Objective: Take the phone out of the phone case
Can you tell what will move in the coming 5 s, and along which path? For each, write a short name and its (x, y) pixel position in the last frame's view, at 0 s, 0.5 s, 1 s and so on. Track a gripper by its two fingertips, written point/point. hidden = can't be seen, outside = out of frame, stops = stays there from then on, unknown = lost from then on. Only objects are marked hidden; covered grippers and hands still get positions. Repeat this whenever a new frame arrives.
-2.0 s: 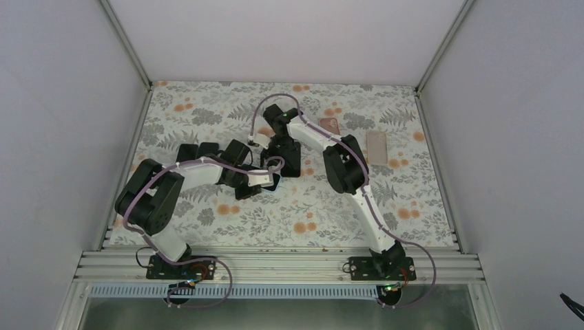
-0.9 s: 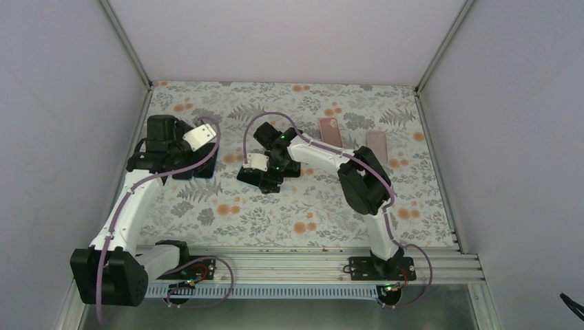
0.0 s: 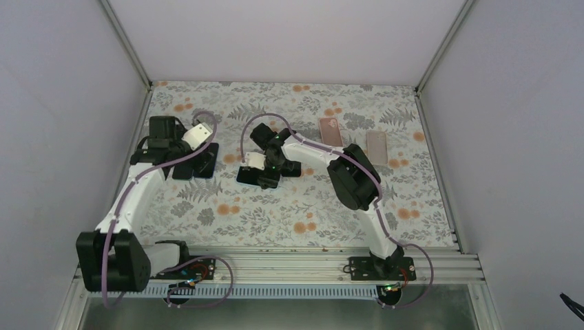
black phone with magenta edge: (256, 177) (256, 178) (256, 179) (257, 179) (259, 179) (244, 158) (243, 157) (250, 154) (265, 156) (269, 156) (264, 174)
light blue phone case: (256, 177) (256, 178) (256, 179) (257, 179) (259, 179) (244, 158) (243, 157) (250, 154) (266, 156) (269, 156) (265, 173)
robot's left gripper: (191, 134)/(212, 155) (216, 149)/(230, 164) (217, 147)/(230, 162) (216, 147)/(230, 162) (219, 155)/(231, 168) (233, 157)/(240, 161) (240, 154)/(240, 154) (249, 150)/(250, 152) (265, 154)/(265, 157) (262, 154)/(261, 158) (259, 171)/(258, 174)
robot's right gripper: (264, 186)/(267, 172) (265, 184)/(269, 160) (265, 194)/(269, 170) (263, 192)/(266, 169) (265, 191)/(267, 172) (253, 167)/(256, 144) (249, 167)/(251, 144) (279, 161)/(280, 133) (285, 168)/(280, 142) (296, 161)/(289, 136) (305, 161)/(301, 138)

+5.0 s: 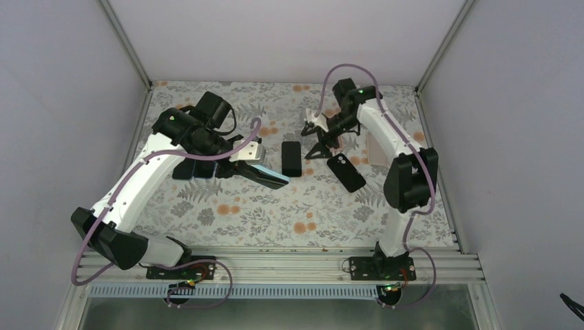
robot's left gripper: (258, 171)/(258, 174) (260, 170)/(259, 173) (260, 168)/(259, 172) (259, 167)/(258, 170) (260, 164)/(259, 167) (259, 164)/(259, 167) (259, 165)/(259, 168) (259, 164)/(258, 167) (255, 153)/(255, 157) (262, 170)/(261, 174) (260, 170)/(260, 173)
robot's right gripper: (306, 158)/(302, 135) (296, 179)/(286, 150) (291, 181)/(281, 154) (287, 177)/(279, 152) (289, 173)/(281, 149) (290, 174)/(281, 149) (291, 174)/(282, 150) (290, 172)/(283, 149) (283, 154)/(282, 130) (277, 140)/(278, 114) (297, 177)/(291, 150)

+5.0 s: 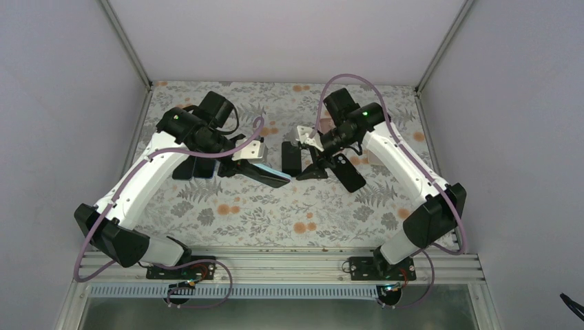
black phone with magenta edge: (265, 174) (265, 173) (264, 173) (262, 171) (257, 166) (247, 161) (234, 163) (262, 109) (298, 45) (303, 24) (302, 21)
light blue phone case: (266, 173) (266, 172) (265, 172) (263, 170) (258, 165) (248, 160) (234, 162) (262, 109) (299, 45) (304, 24) (303, 21)
robot's left gripper: (260, 170)/(260, 173) (260, 170)/(260, 173) (260, 170)/(260, 173) (260, 169)/(259, 172) (255, 163)/(255, 166) (246, 159)/(246, 162) (233, 159)/(233, 162) (232, 97)/(245, 132) (233, 30)/(260, 65) (287, 33)/(309, 64) (300, 22)/(323, 53)
robot's right gripper: (297, 179)/(291, 151) (293, 179)/(287, 152) (292, 179)/(286, 153) (290, 178)/(284, 152) (285, 164)/(285, 138) (263, 164)/(262, 136) (239, 163)/(234, 147) (250, 134)/(250, 133) (321, 50)/(322, 49) (313, 33)/(314, 32) (311, 37)/(312, 36)

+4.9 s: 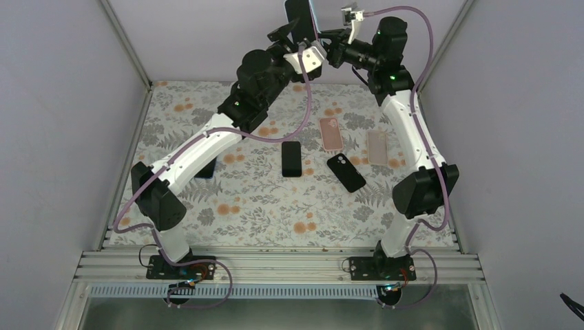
black phone with magenta edge: (302, 20) (300, 24) (304, 23) (312, 21) (312, 24) (308, 31) (306, 40) (308, 57) (270, 68) (220, 93) (234, 151)
light blue phone case: (303, 20) (301, 24) (305, 23) (313, 21) (314, 24) (310, 31) (308, 40) (311, 57) (329, 82) (359, 122) (375, 167)
robot's left gripper: (298, 20)/(322, 52) (300, 28)/(322, 60) (296, 28)/(318, 56) (298, 37)/(316, 49) (296, 40)/(308, 44) (299, 44)/(307, 46) (302, 53)/(306, 55) (297, 61)/(299, 63) (300, 82)/(301, 83) (217, 104)/(218, 104) (233, 151)/(233, 152)
robot's right gripper: (311, 36)/(312, 35) (311, 37)/(312, 37) (311, 36)/(312, 35) (314, 41)/(315, 41) (308, 43)/(309, 42) (305, 49)/(306, 47) (304, 58)/(305, 56) (312, 74)/(312, 73) (319, 95)/(319, 94) (368, 136)/(369, 135) (382, 183)/(383, 182)

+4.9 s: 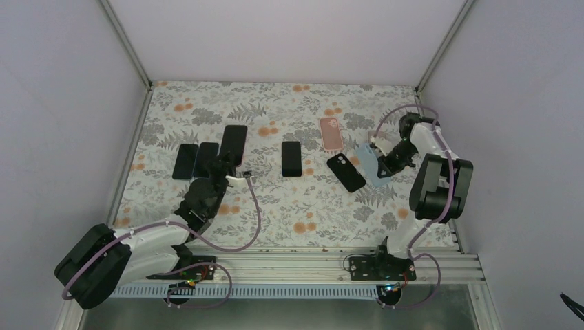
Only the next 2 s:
black phone with magenta edge: (233, 146) (240, 172) (256, 186) stops
light blue phone case: (374, 165) (380, 174) stops
robot's left gripper: (231, 147)/(232, 148) (240, 170)/(240, 173) (262, 178)/(256, 206) (226, 125)/(236, 159) (151, 129)/(183, 145)
robot's right gripper: (380, 176)/(381, 176) (388, 185)/(390, 183) (387, 185)/(409, 173) (395, 144)/(425, 129) (385, 148)/(418, 143)

